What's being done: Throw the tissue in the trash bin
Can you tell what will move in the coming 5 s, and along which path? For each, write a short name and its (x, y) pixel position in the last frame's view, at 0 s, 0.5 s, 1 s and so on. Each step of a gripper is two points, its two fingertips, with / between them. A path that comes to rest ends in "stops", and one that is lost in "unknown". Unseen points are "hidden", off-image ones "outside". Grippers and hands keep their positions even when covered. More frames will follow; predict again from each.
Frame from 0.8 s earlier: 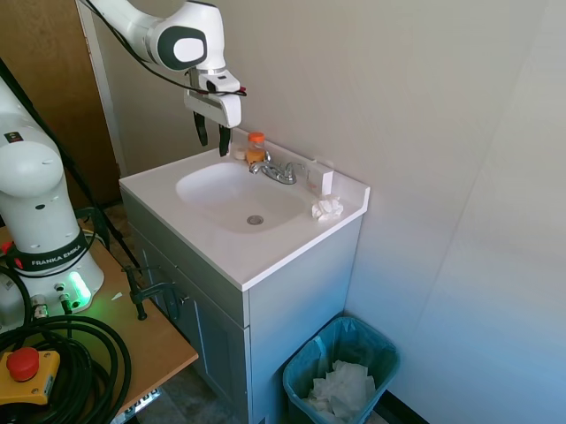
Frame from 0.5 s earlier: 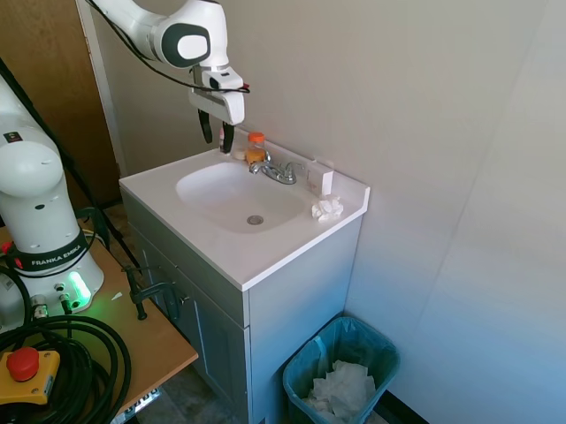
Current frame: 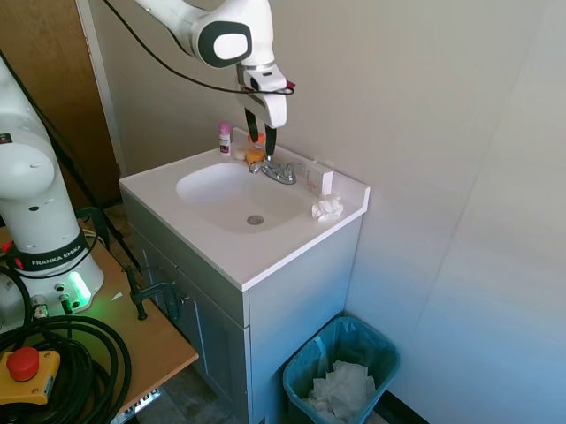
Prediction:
crumpled white tissue: (327, 208) (327, 208) (328, 209) (328, 209) (332, 210) (348, 225) (359, 259) (363, 292) (365, 312) (360, 339) (352, 374)
robot gripper with black fingers: (255, 142)/(269, 155) (296, 170)/(307, 186) (306, 182)/(316, 198) (315, 194)/(323, 209) (323, 204)/(329, 215) (341, 220)/(343, 226) (351, 254)/(353, 258) (355, 286)/(357, 290) (358, 305)/(360, 309) (361, 307)/(363, 315) (364, 300)/(366, 314)

